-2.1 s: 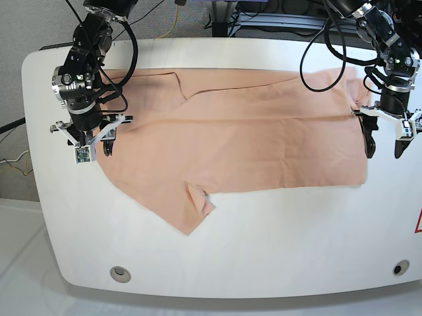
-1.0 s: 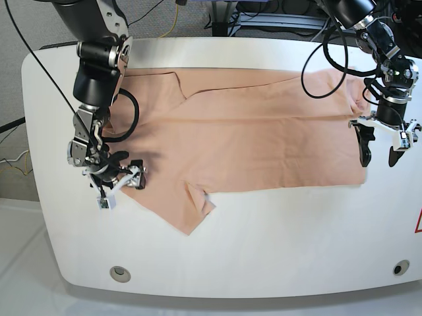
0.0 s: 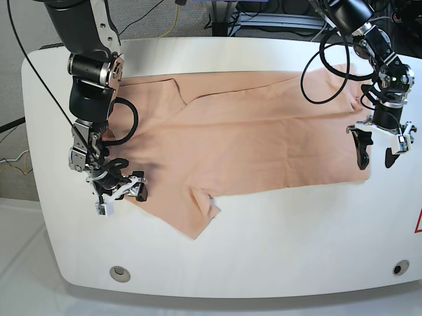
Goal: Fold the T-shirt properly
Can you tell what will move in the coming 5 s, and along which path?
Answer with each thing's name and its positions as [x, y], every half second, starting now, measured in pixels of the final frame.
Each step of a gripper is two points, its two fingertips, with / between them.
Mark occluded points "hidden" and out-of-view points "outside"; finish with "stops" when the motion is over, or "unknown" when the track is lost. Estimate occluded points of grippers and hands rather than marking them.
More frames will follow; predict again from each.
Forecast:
robot's left gripper: [386, 167]/[364, 168] [386, 168]/[363, 169] [388, 172]/[365, 173] [390, 171]/[367, 171] [388, 171]/[365, 171] [387, 177]/[365, 178] [386, 179]/[364, 180] [382, 181]/[360, 181] [385, 177]/[364, 178] [354, 203]/[333, 203] [332, 199]/[312, 198]
robot's right gripper: [142, 198]/[123, 195] [149, 198]/[129, 196] [141, 193]/[139, 193] [142, 196]/[139, 195] [140, 189]/[138, 189] [132, 205]/[131, 205] [135, 188]/[134, 189] [132, 167]/[131, 167] [146, 171]/[131, 175] [147, 178]/[136, 182] [148, 188]/[135, 191]

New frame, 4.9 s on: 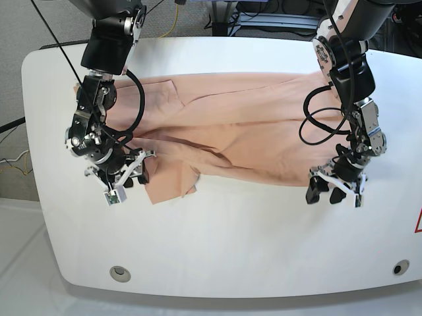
robot's left gripper: [333, 204]/[313, 203] [340, 195]/[320, 194] [340, 193]/[320, 193] [340, 193]/[320, 192] [341, 190]/[321, 189] [341, 186]/[321, 185] [340, 185]/[320, 184] stops
robot's right gripper: [147, 182]/[134, 185] [137, 196]/[125, 198] [142, 179]/[131, 182] [148, 184]/[135, 186] [155, 185]/[144, 186] [162, 184]/[146, 186] [166, 185]/[150, 187] [168, 185]/[157, 187] [162, 184]/[162, 184] [157, 194]/[156, 194] [164, 196]/[163, 196]

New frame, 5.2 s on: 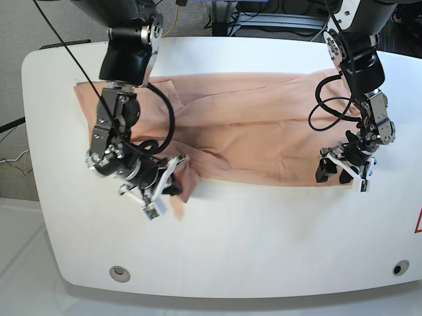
peach T-shirt: [227, 130] [228, 128] [231, 125] [240, 122] stops
robot's left gripper: [341, 182]/[321, 181] [341, 181]/[320, 180] [341, 182]/[320, 181] [341, 182]/[321, 181] [340, 182]/[320, 181] [340, 182]/[320, 181] [349, 182]/[329, 180] [347, 181]/[327, 179] [344, 182]/[324, 180] [351, 181]/[330, 179] [354, 176]/[334, 174]
robot's right gripper: [178, 190]/[177, 191] [178, 164]/[177, 164] [211, 148]/[210, 149] [243, 133]/[242, 133] [228, 128]/[227, 129] [243, 116]/[229, 134] [236, 146]/[220, 162] [200, 151]/[183, 165] [161, 162]/[143, 173] [160, 154]/[139, 159] [172, 139]/[153, 142]

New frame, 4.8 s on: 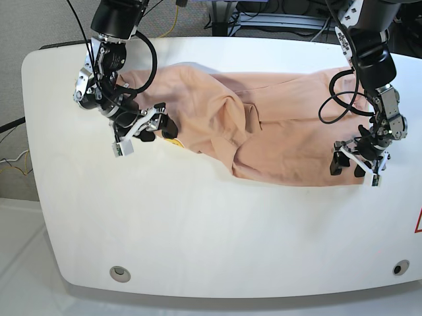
robot's left gripper: [355, 177]/[334, 175] [353, 176]/[332, 174] [335, 176]/[315, 175] [332, 176]/[312, 175] [333, 178]/[313, 177] [346, 181]/[326, 178] [356, 194]/[335, 191] [359, 196]/[337, 191] [346, 186]/[325, 179] [336, 182]/[314, 175] [332, 179]/[310, 171]
robot's right gripper: [173, 139]/[154, 141] [172, 137]/[154, 139] [177, 125]/[161, 126] [176, 126]/[160, 127] [175, 130]/[159, 132] [168, 138]/[151, 141] [164, 145]/[145, 149] [172, 129]/[152, 139] [179, 108]/[158, 123] [186, 87]/[167, 106] [209, 70]/[192, 91]

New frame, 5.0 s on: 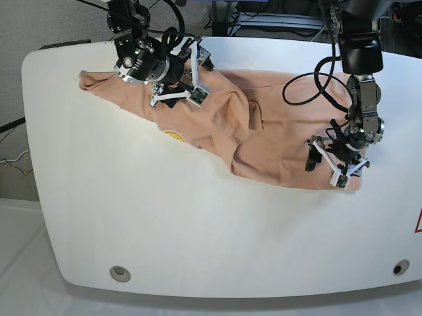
robot's right gripper: [209, 70]/[192, 91] [219, 64]/[202, 85] [218, 77]/[198, 94] [217, 79]/[197, 95] [228, 69]/[207, 85] [225, 75]/[203, 91] [224, 79]/[201, 93] [226, 78]/[204, 91] [211, 90]/[210, 90] [205, 110]/[204, 111] [188, 138]/[187, 138]

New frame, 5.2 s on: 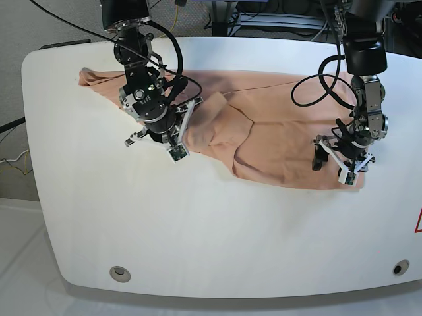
peach T-shirt: [243, 121] [241, 122] [236, 125] [231, 129] [229, 130] [228, 132] stops
robot's left gripper: [338, 174]/[316, 168] [338, 174]/[316, 168] [338, 174]/[316, 168] [341, 174]/[319, 167] [341, 173]/[319, 167] [341, 173]/[319, 167] [340, 173]/[319, 167] [342, 176]/[320, 169] [345, 198]/[322, 189] [372, 201]/[348, 196] [376, 195]/[347, 190]
robot's right gripper: [177, 141]/[176, 141] [163, 154]/[162, 154] [160, 173]/[159, 174] [142, 186]/[141, 187] [124, 188]/[124, 188] [123, 198]/[122, 198] [125, 200]/[121, 202] [137, 187]/[103, 201] [141, 188]/[107, 202] [140, 192]/[106, 206] [140, 192]/[106, 206]

